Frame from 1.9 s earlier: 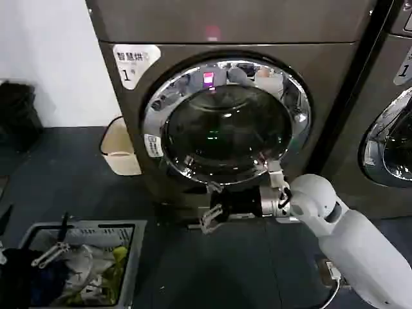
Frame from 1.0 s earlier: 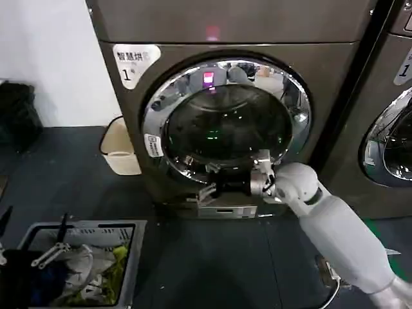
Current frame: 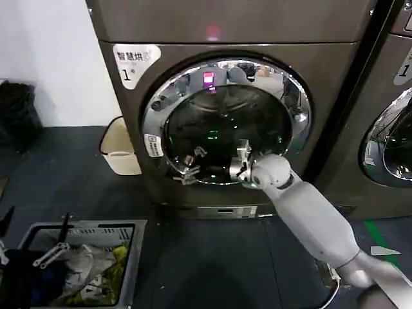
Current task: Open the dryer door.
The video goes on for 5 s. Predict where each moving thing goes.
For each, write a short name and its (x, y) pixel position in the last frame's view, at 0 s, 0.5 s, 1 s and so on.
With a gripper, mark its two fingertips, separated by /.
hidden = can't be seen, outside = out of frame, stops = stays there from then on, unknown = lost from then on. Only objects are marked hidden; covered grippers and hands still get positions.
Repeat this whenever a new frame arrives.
round glass dryer door with chrome rim: (227, 122) (227, 122) (227, 122) (226, 123) (226, 127) (225, 134) (228, 145) (236, 159) (250, 173) (265, 185) (290, 195)
left gripper: (14, 206)/(68, 213) (14, 206)/(68, 213) (14, 205)/(68, 212) (16, 203)/(69, 210) (27, 194)/(77, 202) (46, 173)/(92, 184) (76, 157)/(114, 172) (110, 156)/(139, 179) (147, 166)/(171, 196) (184, 179)/(206, 215) (223, 190)/(241, 232)
right gripper: (180, 153)/(162, 177) (172, 148)/(156, 170) (166, 144)/(150, 166) (161, 145)/(145, 168) (156, 154)/(141, 179) (157, 170)/(142, 199) (165, 192)/(155, 229) (183, 216)/(181, 262) (212, 233)/(219, 284) (245, 246)/(261, 300) (286, 266)/(308, 308)

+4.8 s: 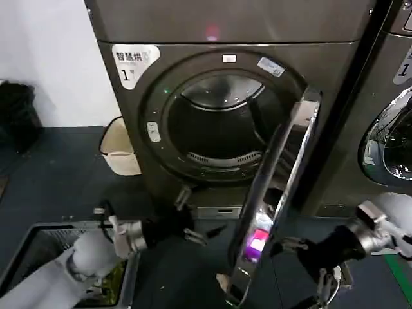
round glass dryer door with chrome rim: (274, 192) (313, 199) (346, 204) (360, 205) (373, 203) (386, 196) (389, 182) (384, 157) (380, 144) (383, 152) (387, 164)
left gripper: (206, 187)/(227, 226) (248, 196)/(263, 241) (285, 205)/(298, 255) (307, 210)/(322, 261) (333, 208)/(345, 259) (361, 186)/(377, 234) (374, 165)/(391, 207) (354, 150)/(369, 184) (339, 145)/(352, 176) (351, 148)/(366, 182) (371, 156)/(388, 194)
right gripper: (265, 254)/(286, 308) (316, 284)/(340, 308) (357, 308)/(383, 308) outside outside outside outside outside outside outside outside

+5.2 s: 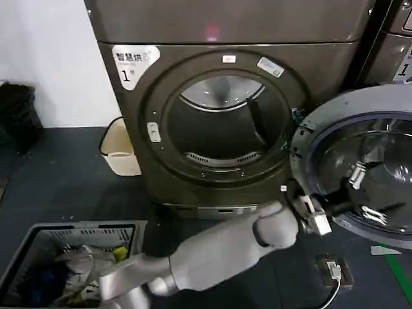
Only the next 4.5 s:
left gripper: (384, 162)/(406, 204) (321, 180)/(334, 221) (247, 204)/(259, 248) (175, 219)/(191, 251) (128, 234)/(144, 259) (99, 249)/(116, 266) (75, 254)/(102, 260) (59, 254)/(95, 254) (59, 252)/(97, 252) (58, 248)/(95, 248)

